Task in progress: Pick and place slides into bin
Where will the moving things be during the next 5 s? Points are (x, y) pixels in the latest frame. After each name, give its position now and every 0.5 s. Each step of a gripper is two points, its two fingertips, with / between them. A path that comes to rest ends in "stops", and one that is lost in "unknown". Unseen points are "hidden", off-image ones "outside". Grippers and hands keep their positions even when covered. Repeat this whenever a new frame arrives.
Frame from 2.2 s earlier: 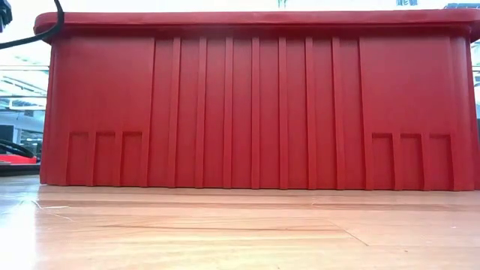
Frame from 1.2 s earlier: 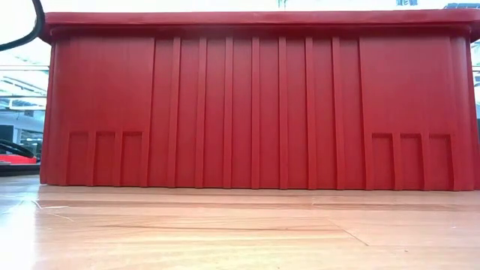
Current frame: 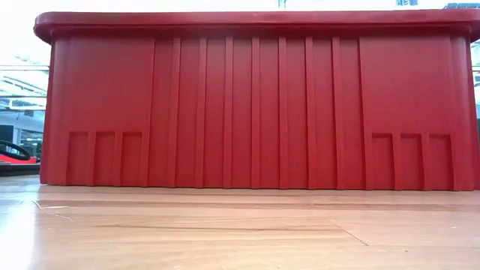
left gripper: outside outside outside (186, 40)/(180, 43) (197, 80)/(189, 85) (196, 109)/(187, 113) (196, 124)/(187, 127) (199, 131)/(190, 133) (202, 132)/(193, 134) (206, 133)/(197, 135) (211, 129)/(202, 131)
right gripper: outside outside outside outside (329, 38)/(336, 40) (324, 63)/(331, 66) (323, 84)/(330, 87) (319, 90)/(326, 93) (320, 94)/(328, 97) (322, 98)/(330, 101) (323, 99)/(330, 102)

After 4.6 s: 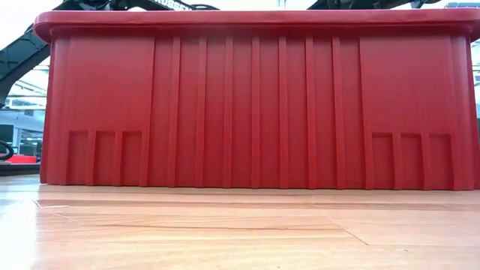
left gripper: (206, 133)/(197, 135) (212, 128)/(204, 130) (217, 122)/(210, 125) (226, 115)/(218, 118) (226, 117)/(218, 120) (199, 120)/(192, 123) (183, 111)/(176, 114) (211, 101)/(204, 104) (238, 92)/(232, 95) (231, 57)/(225, 59) (211, 19)/(206, 20)
right gripper: (323, 99)/(330, 102) (323, 99)/(330, 102) (323, 99)/(330, 102) (323, 99)/(330, 102) (323, 99)/(330, 102) (323, 99)/(330, 102) (322, 99)/(330, 102) (322, 98)/(329, 101) (321, 98)/(329, 101) (316, 78)/(323, 81) (318, 38)/(323, 39)

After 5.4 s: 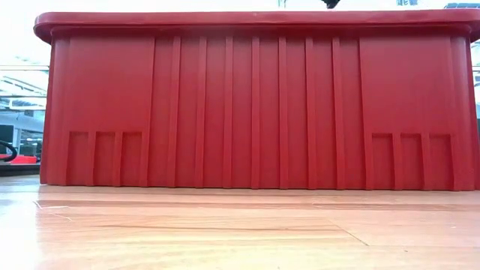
left gripper: outside outside outside (105, 2)/(101, 2) (87, 8)/(83, 7) (87, 4)/(84, 3) (91, 3)/(87, 4) (95, 1)/(90, 2) (104, 2)/(98, 4) (105, 6)/(99, 8) (107, 9)/(101, 11)
right gripper: (329, 8)/(332, 8) (332, 10)/(336, 9) outside outside outside outside (405, 9)/(409, 11) (415, 13)/(420, 15) (412, 15)/(416, 18) (407, 16)/(411, 18) (401, 16)/(406, 19)

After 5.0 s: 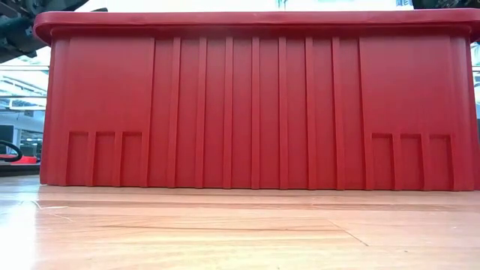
left gripper: (107, 9)/(101, 11) (95, 7)/(92, 10) stops
right gripper: (401, 16)/(406, 19) (391, 8)/(394, 11) stops

